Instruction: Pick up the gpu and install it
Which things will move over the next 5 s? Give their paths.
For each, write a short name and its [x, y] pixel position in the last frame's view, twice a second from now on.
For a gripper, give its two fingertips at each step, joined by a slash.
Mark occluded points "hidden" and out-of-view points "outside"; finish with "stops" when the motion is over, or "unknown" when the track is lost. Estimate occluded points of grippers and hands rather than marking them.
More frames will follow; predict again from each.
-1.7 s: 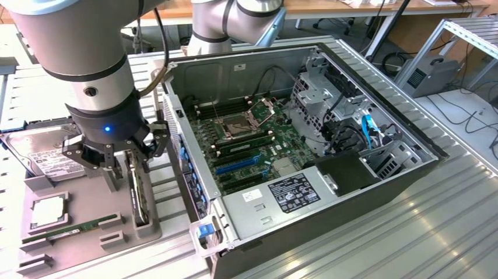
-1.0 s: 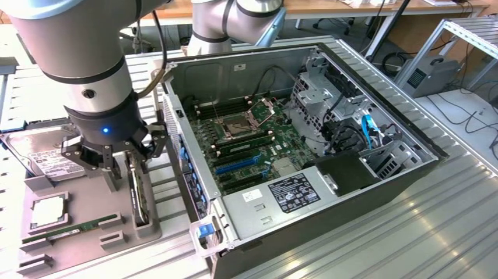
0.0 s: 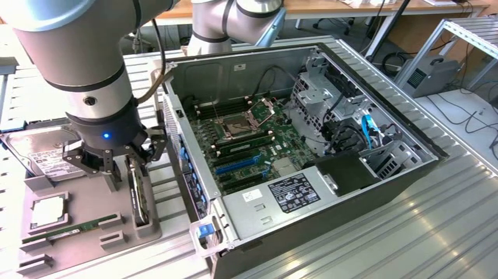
gripper: [145, 171]/[121, 177] [145, 172]/[121, 178] [146, 174]/[122, 180] [146, 176]/[123, 181] [147, 178]/[124, 183] [147, 179]/[124, 184] [147, 178]/[125, 184] [141, 180]/[131, 183] stops

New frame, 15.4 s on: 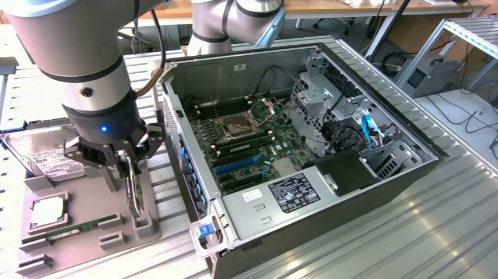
graphics card: [133, 183] [133, 182] [133, 182] [132, 181] [131, 178] [129, 174] [128, 173] stops
gripper: [137, 169]/[127, 172] [137, 169]/[126, 171] [137, 168]/[126, 171] [137, 167]/[126, 170] [135, 163]/[124, 166] [133, 157]/[122, 160] [133, 156]/[121, 158] stops

